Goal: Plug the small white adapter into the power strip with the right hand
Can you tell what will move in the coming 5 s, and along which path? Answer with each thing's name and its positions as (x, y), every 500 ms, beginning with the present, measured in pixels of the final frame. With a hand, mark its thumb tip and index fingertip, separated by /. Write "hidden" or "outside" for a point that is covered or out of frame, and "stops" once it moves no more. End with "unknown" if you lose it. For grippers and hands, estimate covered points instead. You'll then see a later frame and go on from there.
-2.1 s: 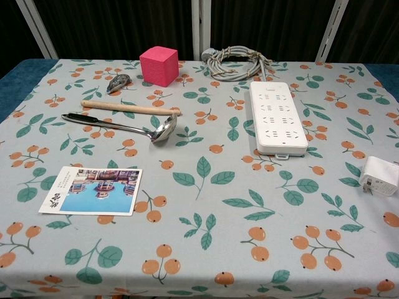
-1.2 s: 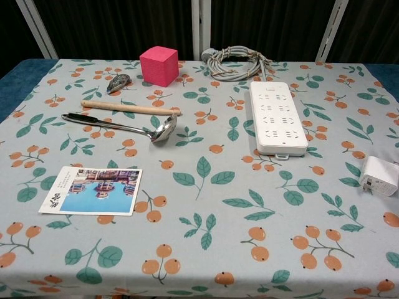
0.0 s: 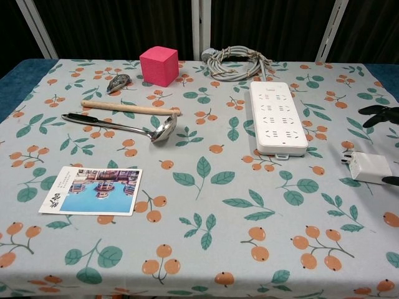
small white adapter: (370, 168) (370, 168) (370, 168) (370, 168) (373, 169) (371, 166) (372, 154) (374, 149) (374, 149) (374, 141) (379, 109)
right robot hand: (383, 179)/(364, 126) (388, 183)/(368, 133) (383, 183)/(364, 148) (384, 185)/(365, 152) (382, 188)/(363, 157) (380, 181)/(360, 154) (384, 162)/(358, 145) (386, 155)/(365, 137) (385, 158)/(375, 137) (382, 148)/(373, 132) (389, 115)/(376, 100)

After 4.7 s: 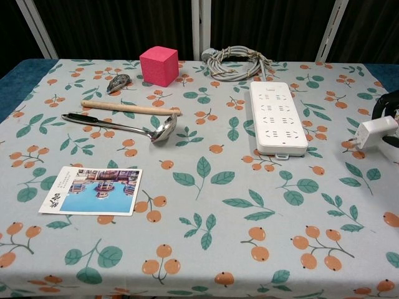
small white adapter: (375, 132) (381, 97) (369, 98) (357, 109) (349, 115) (342, 121) (342, 125) stops
right robot hand: (383, 138)/(374, 123) (392, 104)/(377, 88) (381, 103)/(362, 90) (368, 113)/(349, 101) (360, 120)/(340, 108) (354, 127)/(331, 112) (351, 133)/(321, 111) (355, 129)/(331, 95) (360, 132)/(329, 105) (358, 132)/(328, 113) (354, 130)/(331, 117)

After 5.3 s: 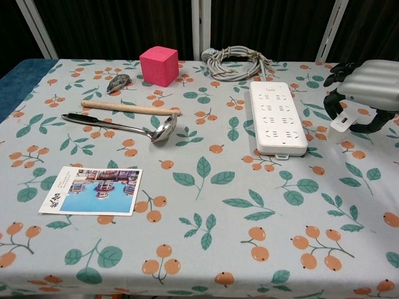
small white adapter: (342, 126) (332, 103) (303, 91) (276, 93) (270, 90) (269, 92) (270, 95) (268, 96) stops
right robot hand: (350, 128)/(334, 120) (339, 106)/(328, 93) (309, 93)/(305, 79) (281, 94)/(278, 80) (273, 91)/(273, 77) (273, 92)/(271, 78) (273, 96)/(271, 81) (270, 97)/(269, 82) (268, 100)/(266, 84) (268, 103)/(266, 85) (271, 105)/(270, 86)

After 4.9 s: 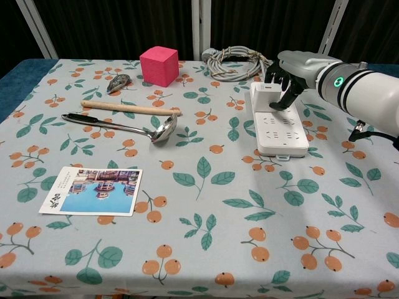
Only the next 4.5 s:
right robot hand: (270, 105)/(268, 86) (277, 104)/(276, 84) (279, 78)/(277, 75) (257, 36)/(269, 49) (242, 42)/(254, 55) (240, 48)/(252, 61) (240, 49)/(252, 62) (241, 52)/(253, 65) (257, 26)/(270, 41) (339, 59)/(324, 44)

